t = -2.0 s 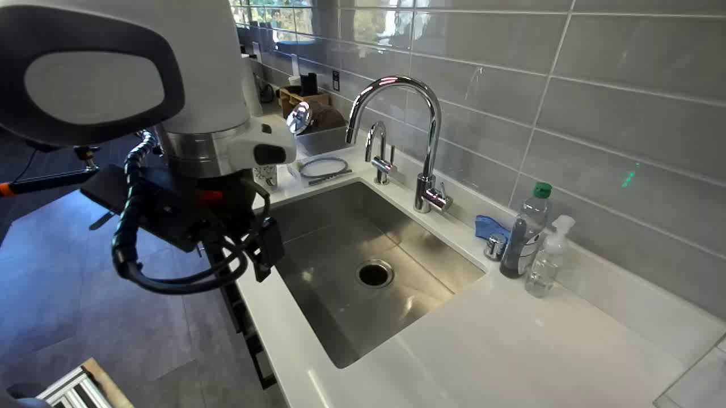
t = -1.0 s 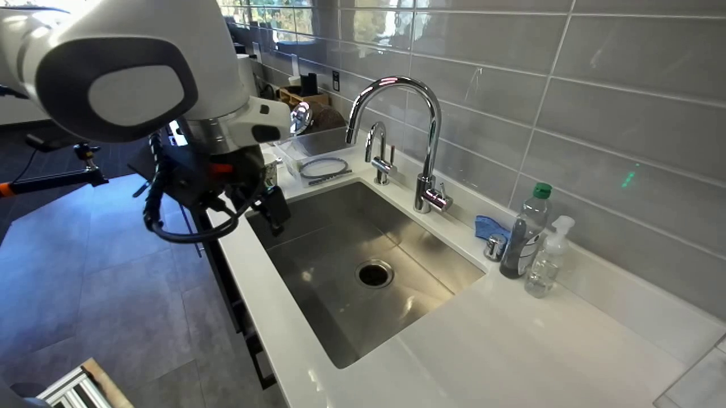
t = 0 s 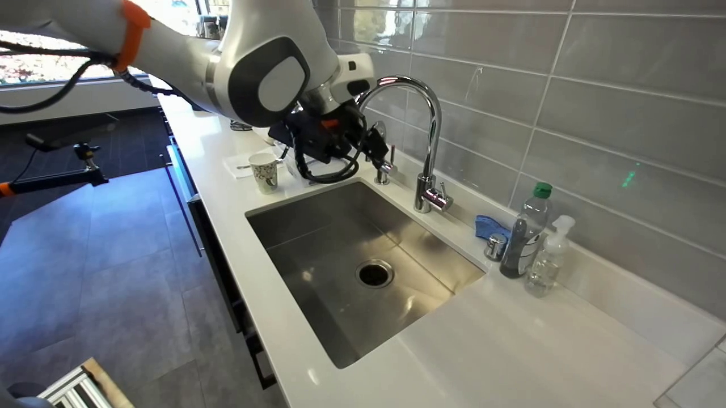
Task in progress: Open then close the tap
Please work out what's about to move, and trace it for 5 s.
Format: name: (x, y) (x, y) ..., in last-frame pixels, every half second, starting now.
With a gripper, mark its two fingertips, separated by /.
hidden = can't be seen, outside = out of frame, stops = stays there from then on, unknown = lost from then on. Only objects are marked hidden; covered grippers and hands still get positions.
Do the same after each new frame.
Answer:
gripper: (379, 165)/(349, 153) (396, 159)/(366, 147) (435, 168)/(408, 155) (443, 177)/(419, 164) (446, 178)/(422, 166) (444, 166)/(414, 162) (443, 165)/(414, 161) (433, 163)/(403, 162) (442, 160)/(410, 163) (457, 164)/(425, 170) (461, 171)/(430, 178)

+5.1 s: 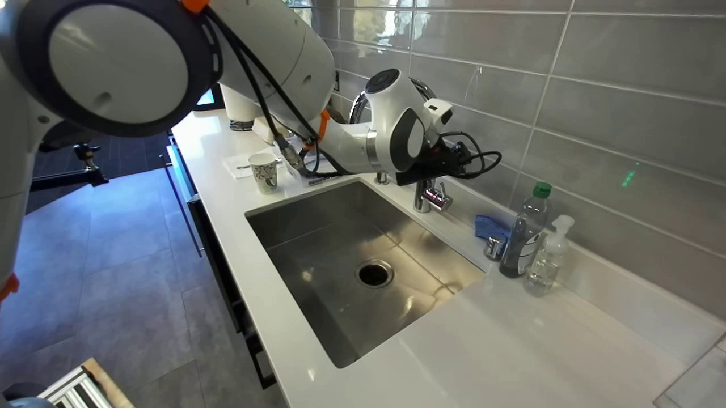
gripper: (462, 172)/(431, 180) (459, 182)/(437, 188) (454, 185)/(438, 189) (448, 186)/(437, 188) (446, 186)/(440, 188) (444, 188)/(439, 189) (444, 188)/(439, 189) (445, 189)/(440, 190) (447, 190)/(442, 191) stops

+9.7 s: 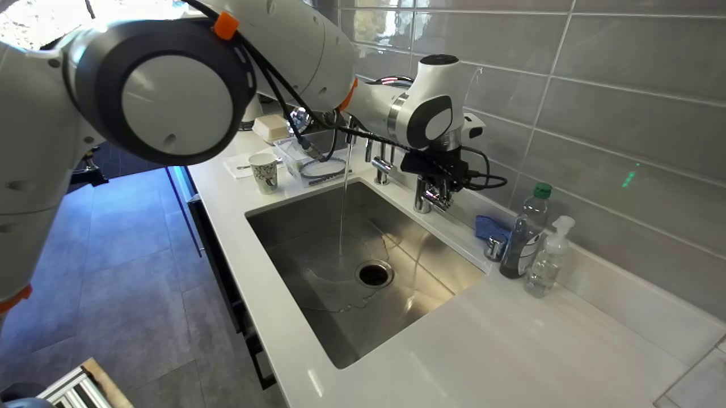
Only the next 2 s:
gripper: (448, 200)/(443, 198) (435, 198)/(431, 196) (441, 183)/(422, 177) (465, 166)/(429, 159) (455, 135)/(411, 129)

